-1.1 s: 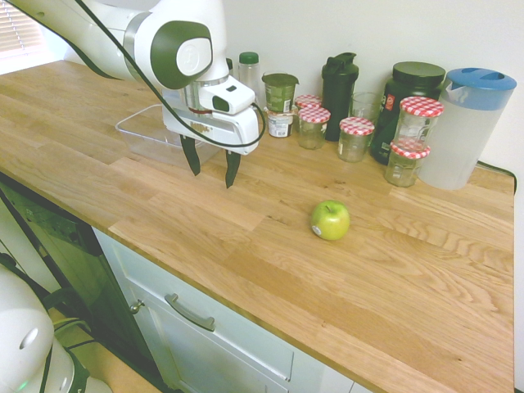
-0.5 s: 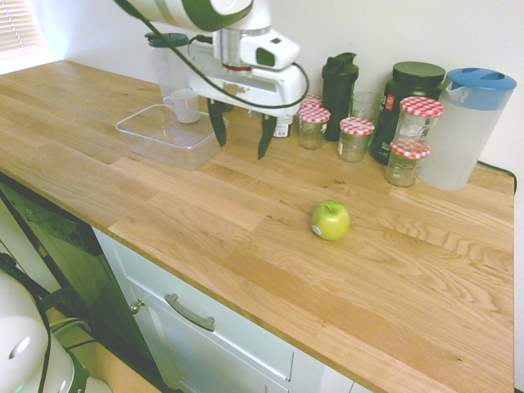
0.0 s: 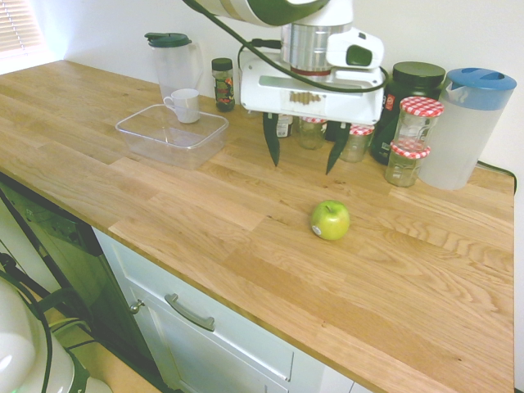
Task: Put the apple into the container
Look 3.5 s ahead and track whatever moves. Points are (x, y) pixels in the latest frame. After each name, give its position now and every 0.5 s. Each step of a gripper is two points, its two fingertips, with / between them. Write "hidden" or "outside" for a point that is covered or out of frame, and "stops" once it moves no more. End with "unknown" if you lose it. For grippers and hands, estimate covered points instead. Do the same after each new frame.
green apple: (330, 220) (330, 220) (330, 220) (327, 208) (317, 172) (196, 118) (171, 131) (177, 137)
gripper: (332, 171)/(285, 163) (353, 206)/(308, 199) (353, 220)/(310, 214) (349, 225)/(309, 218) (333, 178)/(300, 172) (201, 107)/(175, 104) (186, 132)/(165, 129) (189, 137)/(169, 133)

